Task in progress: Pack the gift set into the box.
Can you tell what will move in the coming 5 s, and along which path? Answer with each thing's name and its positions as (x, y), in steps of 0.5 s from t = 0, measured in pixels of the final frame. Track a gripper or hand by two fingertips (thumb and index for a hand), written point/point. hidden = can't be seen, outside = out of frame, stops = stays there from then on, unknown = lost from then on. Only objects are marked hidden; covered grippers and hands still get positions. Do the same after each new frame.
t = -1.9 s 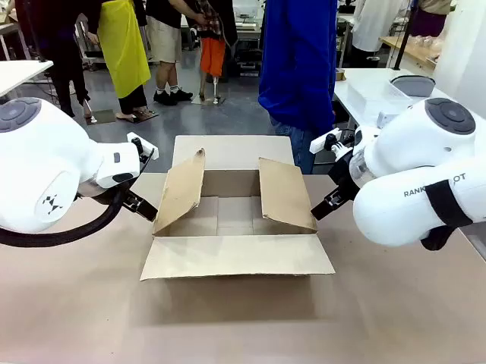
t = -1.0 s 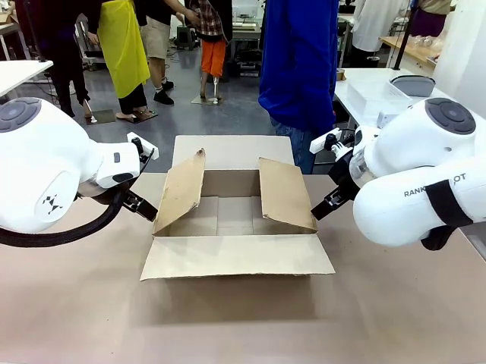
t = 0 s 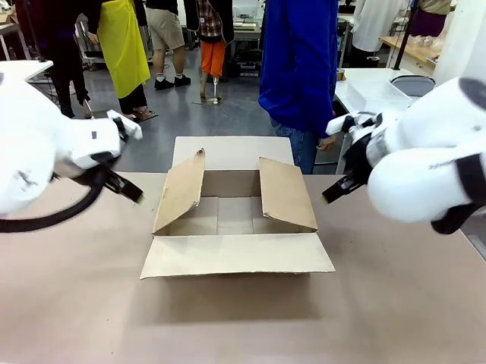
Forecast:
gray CAMPUS pencil case: (412, 86) (412, 86) (412, 86) (412, 86) (412, 86) hidden (385, 76) (371, 87) (362, 94) stops
hand on the left: (331, 146)/(322, 149) (332, 146)/(322, 150) (332, 146)/(322, 150) (333, 147)/(323, 150) (331, 148)/(321, 151) (328, 149)/(320, 152) outside outside outside outside (316, 150)/(307, 153)
hand on the right: outside outside outside outside (424, 75)/(437, 66) (419, 76)/(432, 69) (400, 72)/(414, 67) (373, 82)/(387, 81) outside outside outside
robot's left gripper: (137, 198)/(110, 182) (58, 156)/(40, 143) outside outside (0, 162)/(1, 141) (135, 169)/(134, 141) (160, 178)/(157, 150) (169, 168)/(162, 140) (204, 160)/(192, 134) (210, 169)/(193, 147) (201, 175)/(175, 155)
robot's right gripper: (353, 183)/(326, 197) (427, 165)/(403, 164) outside outside (474, 145)/(466, 150) (335, 119)/(324, 153) (301, 171)/(294, 202) (296, 166)/(289, 199) stops

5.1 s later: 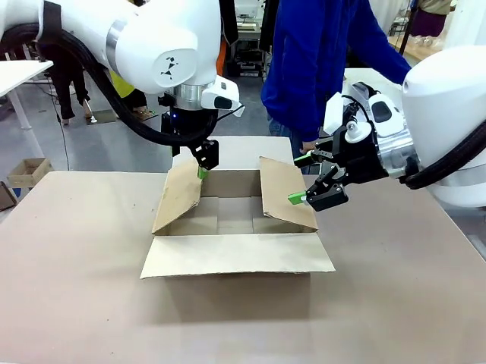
hand on the right: outside (398, 71)/(409, 68) (372, 90)/(378, 94) (373, 88)/(379, 92) (406, 77)/(417, 74) outside outside outside outside outside outside
robot's left gripper: (202, 176)/(178, 155) (211, 176)/(173, 166) (208, 195)/(170, 186) (195, 191)/(157, 180) (160, 177)/(119, 168) (133, 187)/(94, 186) (132, 190)/(94, 192) stops
robot's right gripper: (296, 166)/(290, 198) (296, 166)/(290, 198) (296, 166)/(290, 198) (296, 166)/(290, 198) (296, 166)/(290, 198) (296, 166)/(290, 198) (296, 166)/(290, 198) (280, 184)/(270, 210) (316, 129)/(292, 152) (302, 131)/(276, 154) (287, 147)/(253, 167)

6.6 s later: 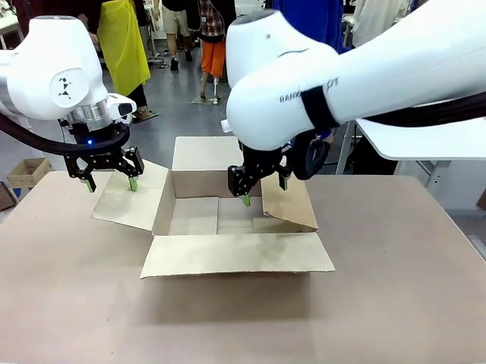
white plastic basket: hidden hidden hidden hidden hidden hidden (337, 85) (323, 92) (312, 97) (277, 116) (241, 162)
gray CAMPUS pencil case: hidden hidden hidden hidden hidden hidden (336, 78) (325, 85) (312, 89) (280, 105) (247, 149)
small white rectangular case: hidden hidden hidden hidden hidden hidden hidden (350, 91) (335, 98) (298, 118) (264, 168)
hand on the left: (332, 142)/(325, 147) outside outside outside outside (359, 66)/(359, 77) (320, 74)/(328, 88) (302, 80)/(308, 93) (282, 82)/(279, 96) (233, 96)/(225, 108) (190, 141)/(178, 154)
hand on the right: outside outside outside outside outside (359, 56)/(367, 56) (350, 67)/(359, 71) (348, 75)/(357, 78) (347, 80)/(355, 86) (327, 99)/(333, 111) (298, 145)/(307, 161)
robot's right gripper: (282, 188)/(247, 202) (286, 195)/(251, 204) (308, 184)/(273, 193) (338, 163)/(299, 171) (374, 179)/(332, 180) (381, 204)/(340, 198) (380, 200)/(339, 194) stops

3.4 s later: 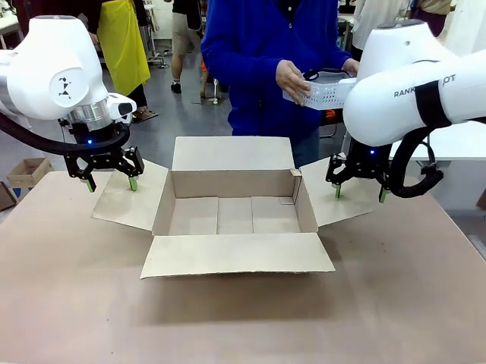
white plastic basket: (325, 89) (314, 97) (287, 109) (244, 148) (231, 204) stops
gray CAMPUS pencil case: (327, 83) (315, 89) (288, 100) (251, 135) (236, 193) (236, 201) stops
small white rectangular case: (352, 89) (339, 97) (308, 112) (267, 152) (257, 218) stops
hand on the left: (304, 77)/(311, 90) (287, 83)/(287, 97) (246, 90)/(238, 104) (193, 126)/(182, 137) (185, 176)/(171, 192) (204, 134)/(189, 148) outside outside outside outside outside
hand on the right: (349, 74)/(358, 77) (347, 79)/(355, 84) (333, 93)/(340, 103) (302, 131)/(310, 147) (285, 178)/(294, 193) (283, 140)/(288, 157) (296, 165)/(302, 170) (296, 164)/(303, 170) (294, 166)/(300, 172) (286, 165)/(290, 178) (278, 164)/(281, 183)
robot's left gripper: (132, 188)/(94, 189) (132, 188)/(94, 189) (132, 188)/(94, 189) (132, 188)/(94, 189) (132, 188)/(94, 189) (132, 188)/(94, 189) (131, 187)/(93, 188) (62, 132)/(33, 160) (34, 124)/(21, 163) (39, 120)/(23, 158) (38, 121)/(22, 159)
robot's right gripper: (380, 200)/(339, 195) (380, 200)/(339, 195) (380, 200)/(339, 195) (380, 200)/(339, 195) (380, 200)/(339, 195) (380, 200)/(339, 195) (380, 199)/(340, 193) (420, 179)/(385, 153) (431, 191)/(408, 155) (426, 185)/(401, 151) (428, 186)/(403, 151)

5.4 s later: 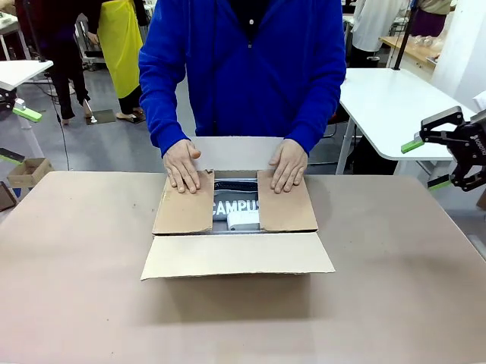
brown cardboard box: (236, 213) (236, 217) (236, 219) (238, 218) (243, 223) (238, 227) stops
hand on the left: (198, 155)/(199, 188) (162, 176)/(179, 198) (156, 196)/(172, 221) (187, 207)/(174, 237) (194, 187)/(173, 206) (212, 174)/(187, 183) (212, 174)/(186, 190) stops
hand on the right: (271, 163)/(273, 188) (277, 172)/(297, 190) (281, 176)/(308, 187) (284, 181)/(308, 190) (285, 203)/(302, 203) (273, 220)/(301, 237) (271, 187)/(292, 204) (270, 174)/(289, 191) stops
robot's left gripper: (38, 121)/(22, 159) (38, 121)/(22, 159) (38, 121)/(22, 159) (38, 121)/(22, 159) (38, 121)/(22, 159) (38, 121)/(22, 159) (124, 116)/(119, 141) (174, 129)/(172, 133) (181, 139)/(181, 137) (191, 191)/(194, 165) (206, 203)/(208, 181)
robot's right gripper: (428, 186)/(403, 151) (428, 186)/(403, 151) (428, 186)/(403, 151) (428, 186)/(403, 151) (428, 186)/(403, 151) (427, 186)/(402, 152) (344, 163)/(316, 142) (293, 150)/(278, 141) (281, 143)/(270, 147) (250, 150)/(249, 173) (248, 190)/(248, 210)

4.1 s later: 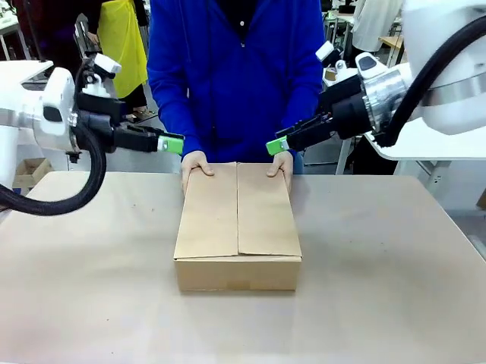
brown tape roll: (335, 74) (335, 74) (335, 74) (335, 74) (335, 74) (335, 74) (335, 74) (335, 74) (346, 77) (359, 81) (332, 85)
hand on the left: (213, 174)/(185, 193) (213, 174)/(185, 192) (213, 174)/(185, 192) (213, 174)/(185, 191) (213, 174)/(185, 191) (213, 174)/(185, 191) (217, 162)/(202, 169) outside outside (334, 113)/(330, 120) (319, 99)/(315, 104)
hand on the right: (270, 174)/(289, 191) (270, 174)/(289, 191) (270, 174)/(289, 191) (270, 174)/(289, 190) (270, 174)/(289, 190) (270, 174)/(289, 190) (271, 156)/(268, 167) (308, 137)/(311, 144) (332, 115)/(339, 117) (351, 91)/(359, 87) (335, 79)/(334, 87)
robot's left gripper: (183, 151)/(185, 141) (194, 193)/(196, 168) (207, 206)/(209, 185) (209, 212)/(210, 192) stops
robot's right gripper: (274, 138)/(266, 148) (248, 170)/(248, 193) (249, 187)/(249, 208) (256, 192)/(257, 210) (262, 192)/(263, 210) stops

